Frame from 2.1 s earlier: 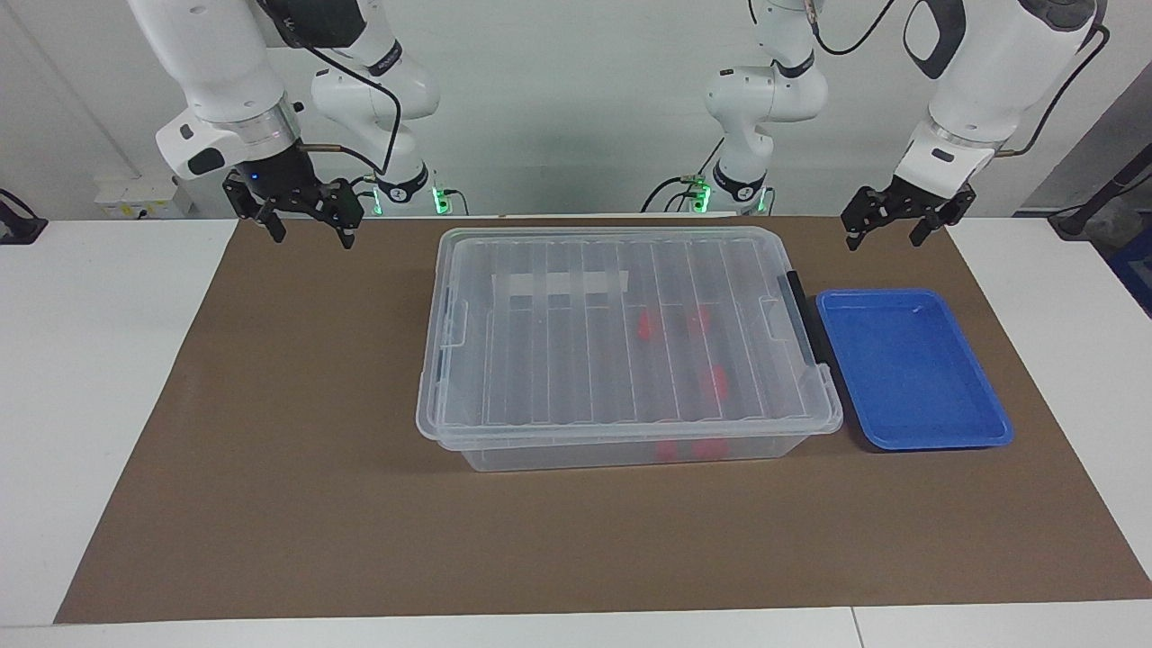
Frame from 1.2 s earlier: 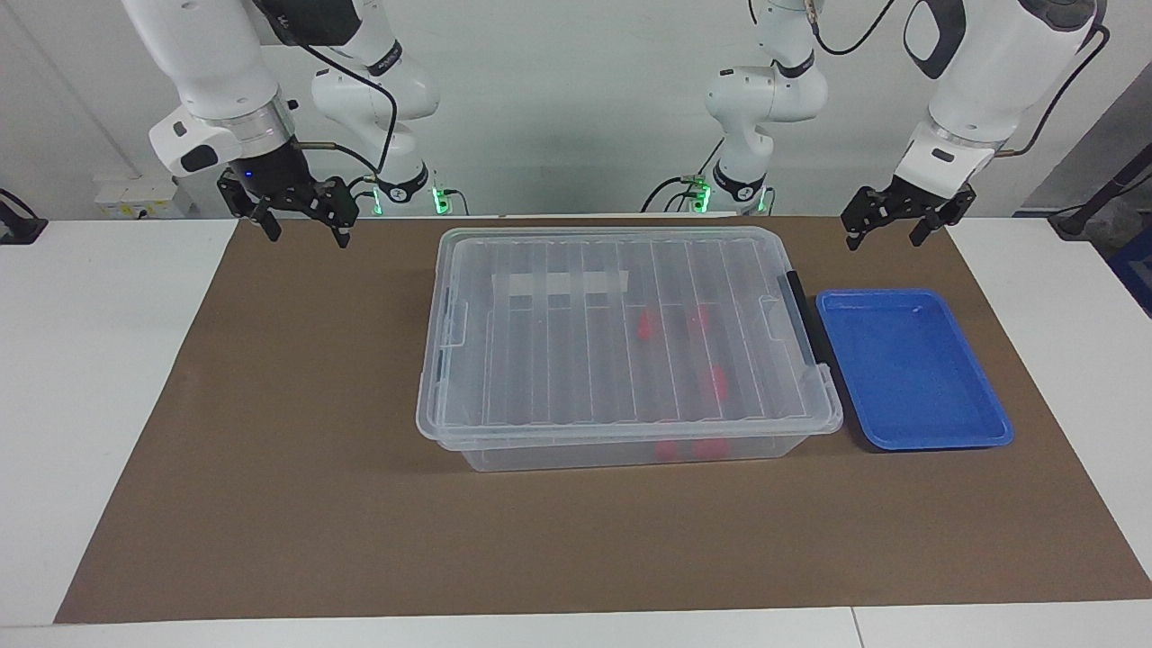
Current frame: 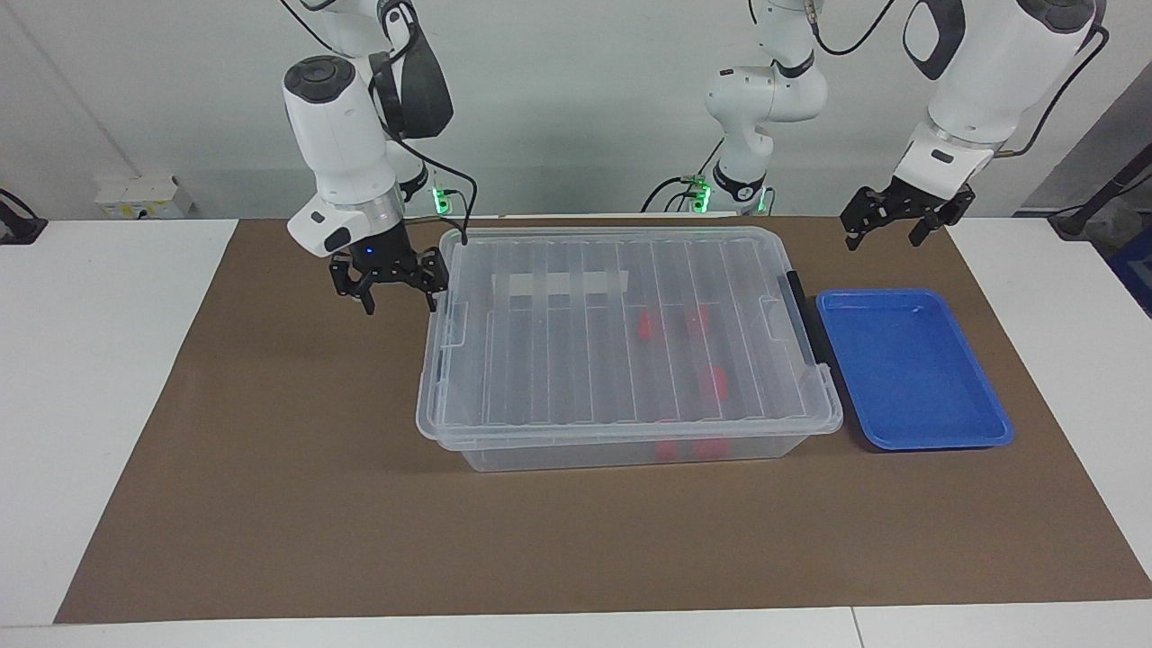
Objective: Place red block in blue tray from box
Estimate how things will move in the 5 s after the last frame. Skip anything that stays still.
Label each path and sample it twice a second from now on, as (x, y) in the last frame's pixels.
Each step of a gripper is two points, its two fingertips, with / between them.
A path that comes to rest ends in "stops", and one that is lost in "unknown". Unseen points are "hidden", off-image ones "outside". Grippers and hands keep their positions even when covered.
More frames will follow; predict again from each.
clear plastic box lid: (619, 331) (619, 331) (619, 331) (608, 331) (571, 331) (538, 331) (516, 332) (495, 333) (478, 333) (468, 333) (468, 333)
robot's left gripper: (855, 245)/(914, 241) (855, 246)/(914, 241) (855, 246)/(914, 241) (856, 248)/(914, 243) (855, 249)/(913, 243) (855, 250)/(912, 243) (823, 271)/(876, 260) (800, 283)/(851, 270) (794, 287)/(845, 275) (752, 318)/(800, 304) (727, 335)/(773, 320)
robot's right gripper: (374, 311)/(432, 309) (398, 338)/(452, 336) (390, 338)/(444, 337) (374, 339)/(429, 338) (334, 344)/(390, 341) (304, 341)/(361, 340) (282, 342)/(340, 339) (261, 341)/(318, 339) (240, 340)/(298, 337) (234, 340)/(292, 336) (237, 332)/(298, 327)

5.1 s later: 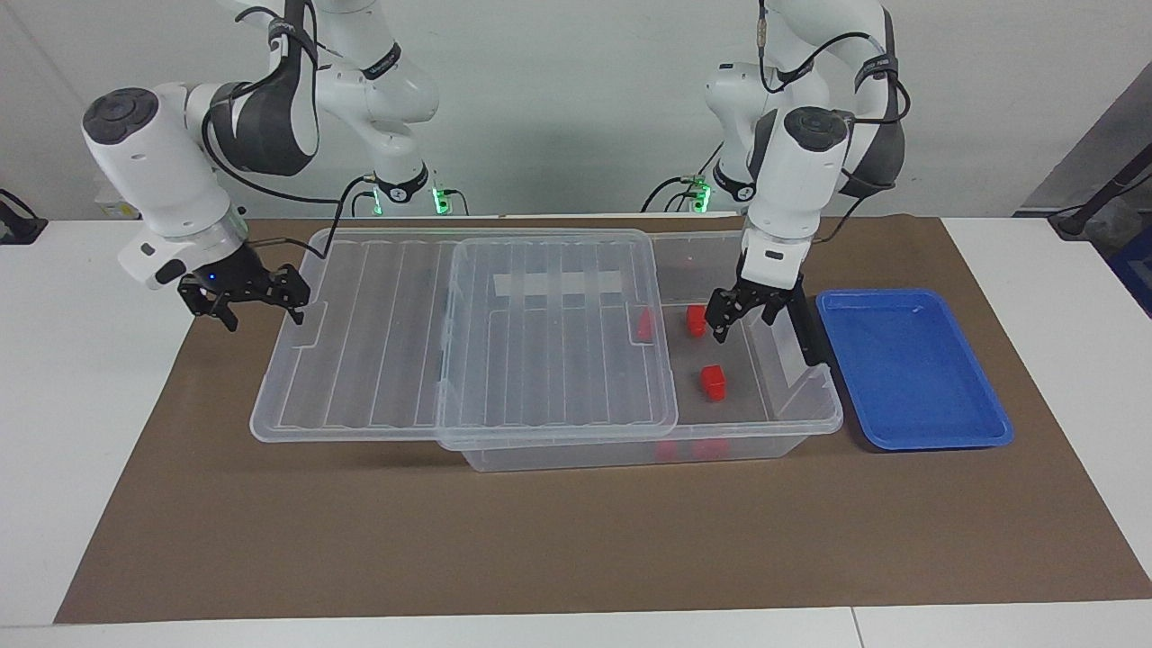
red block: (715, 382) (715, 382) (715, 382) (715, 382) (715, 382) (715, 382) (715, 382) (713, 383) (712, 385) (730, 378) (750, 352)
robot's left gripper: (722, 339)/(766, 323) (712, 356)/(754, 339) (678, 371)/(722, 357) (690, 371)/(736, 362) (686, 372)/(732, 365) (683, 378)/(729, 373) (683, 380)/(729, 375) (687, 383)/(726, 379) (697, 385)/(714, 383) (720, 376)/(739, 374) (736, 350)/(755, 348)
robot's right gripper: (237, 326)/(298, 321) (258, 284)/(322, 285) (262, 251)/(326, 256) (256, 245)/(320, 251) stops

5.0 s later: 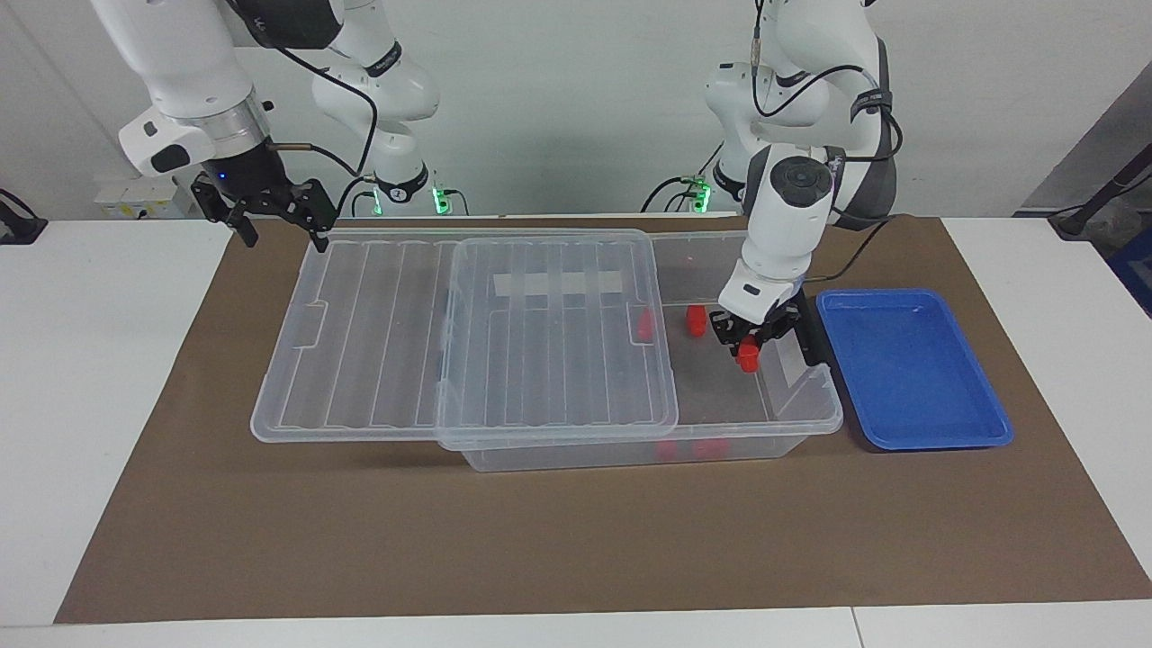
red block: (749, 355) (772, 320) (841, 291) (918, 279) (930, 300) (927, 330) (914, 344) (903, 363) (894, 376) stops
robot's left gripper: (735, 352)/(754, 350) (751, 317)/(770, 315) (834, 283)/(854, 282) (903, 273)/(924, 273) (929, 292)/(949, 291) (919, 324)/(939, 324) (902, 339)/(920, 338) (889, 364)/(906, 363) (882, 376)/(899, 374) (880, 379)/(897, 377) (869, 377)/(913, 373)
robot's right gripper: (256, 243)/(321, 248) (256, 243)/(321, 248) (256, 243)/(321, 248) (255, 247)/(318, 252) (243, 285)/(289, 289) (256, 330)/(257, 330) (268, 335)/(268, 335) (282, 336)/(282, 336) (286, 339)/(286, 339) (282, 340)/(283, 340) (278, 346)/(278, 346)

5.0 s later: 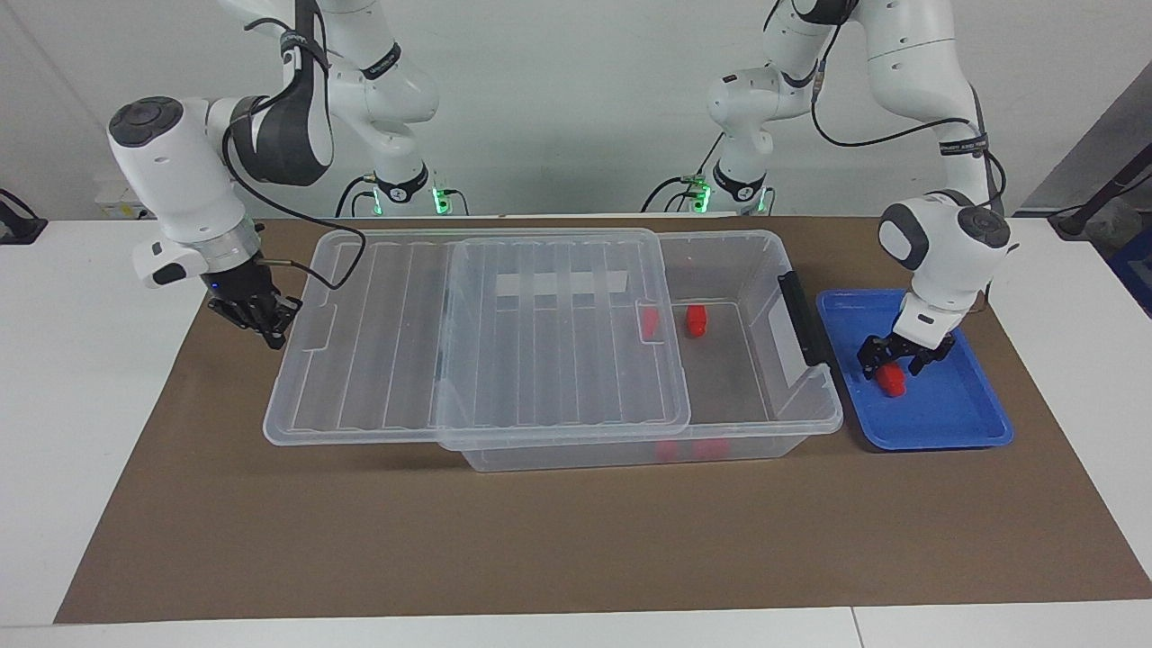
clear plastic box lid: (479, 333) (479, 333) (494, 333) (528, 333) (577, 331) (606, 331) (618, 331) stops
robot's left gripper: (870, 377)/(911, 373) (877, 369)/(925, 365) (893, 332)/(945, 330) (891, 294)/(948, 294) (882, 288)/(940, 289) (849, 271)/(905, 267) (851, 268)/(907, 264) (857, 264)/(912, 260) (857, 263)/(913, 259) (855, 257)/(911, 254) (853, 242)/(909, 238)
robot's right gripper: (278, 345)/(279, 345) (278, 349)/(279, 349) (300, 346)/(300, 346) (335, 343)/(335, 343) (381, 337)/(382, 337) (409, 332)/(409, 332) (425, 328)/(425, 328) (427, 328)/(427, 328) (412, 331)/(412, 331) (355, 321)/(359, 321) (298, 273)/(353, 275)

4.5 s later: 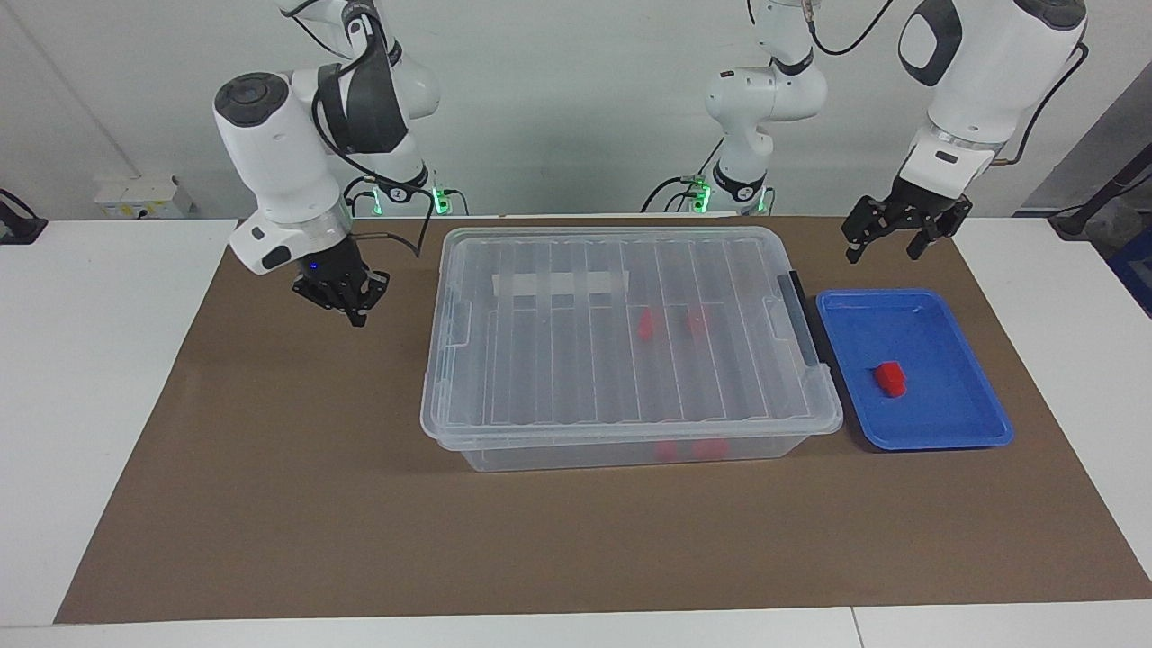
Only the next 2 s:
robot's left gripper: (855, 258)/(911, 254) (852, 242)/(908, 239) (857, 233)/(913, 230) stops
robot's right gripper: (360, 323)/(362, 323) (301, 278)/(353, 280) (285, 239)/(350, 244) stops

